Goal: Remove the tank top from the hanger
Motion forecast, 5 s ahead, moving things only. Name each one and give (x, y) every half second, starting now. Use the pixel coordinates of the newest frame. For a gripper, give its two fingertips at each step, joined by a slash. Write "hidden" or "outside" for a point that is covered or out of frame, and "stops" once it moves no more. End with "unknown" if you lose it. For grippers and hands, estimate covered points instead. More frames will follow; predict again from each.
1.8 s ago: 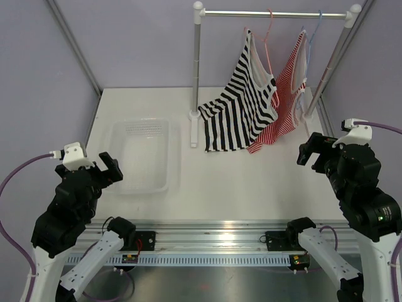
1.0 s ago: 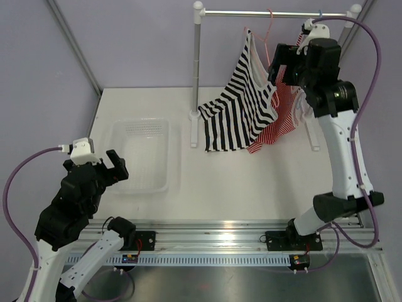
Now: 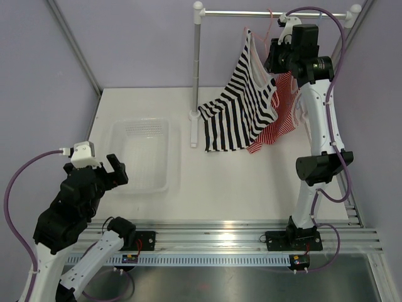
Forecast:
black-and-white striped tank top: (242, 109) (242, 107) (244, 104) (250, 118) (256, 150) (264, 179) (265, 181) (261, 176) (254, 173) (248, 180) (238, 191)
pink wire hanger: (264, 59) (263, 55) (267, 51) (273, 74) (278, 116) (285, 139) (283, 141) (281, 143) (276, 142) (270, 120) (267, 66)
robot's left gripper: (97, 169)/(123, 164) (98, 170)/(124, 164) (98, 170)/(125, 164) (104, 159)/(130, 155) (177, 126)/(200, 131) (228, 99)/(254, 112) (233, 102)/(254, 111) (238, 104)/(238, 104) (217, 96)/(217, 96) (217, 123)/(217, 123) (191, 139)/(191, 139)
robot's right gripper: (266, 65)/(271, 64) (264, 64)/(265, 64) (268, 54)/(268, 54) (272, 72)/(273, 72) (284, 122)/(285, 122) (288, 148)/(289, 147) (288, 148)/(289, 147) (289, 149)/(290, 149) (285, 159)/(286, 158) (269, 137)/(270, 137) (272, 78)/(273, 78)

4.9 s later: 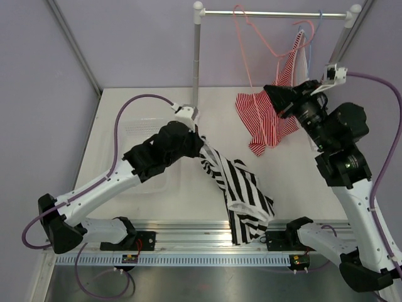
black-and-white striped tank top: (239, 191) (232, 192) (225, 193) (225, 193) (225, 193) (225, 193) (229, 193) (234, 189) (210, 166) (158, 134) (137, 147)
pink wire hanger: (266, 67) (276, 60) (283, 55) (272, 62) (272, 60) (271, 60) (270, 60) (270, 59) (270, 58) stops
robot's left gripper: (202, 142)/(202, 142) (186, 151)/(188, 151) (183, 151)/(204, 158) (167, 157)/(188, 164) (187, 164)/(209, 172) (222, 183)/(235, 201) (225, 184)/(236, 202) (238, 196)/(239, 196) (225, 143)/(226, 143) (153, 123)/(153, 123) (135, 131)/(135, 131)
robot's right gripper: (267, 86)/(268, 86) (272, 94)/(273, 94) (281, 52)/(282, 52) (271, 67)/(272, 67) (271, 63)/(297, 65) (289, 113)/(316, 113) (281, 124)/(306, 121) (284, 128)/(309, 124) (286, 128)/(311, 123) (286, 124)/(311, 121) (285, 122)/(309, 119)

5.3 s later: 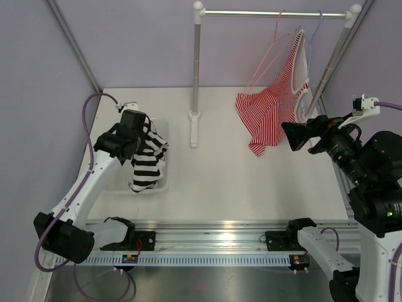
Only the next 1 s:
robot's left gripper: (137, 144)/(138, 144) (116, 144)/(141, 137) (73, 159)/(103, 150)
robot's right gripper: (284, 122)/(309, 119) (285, 126)/(311, 123) (304, 152)/(334, 154)

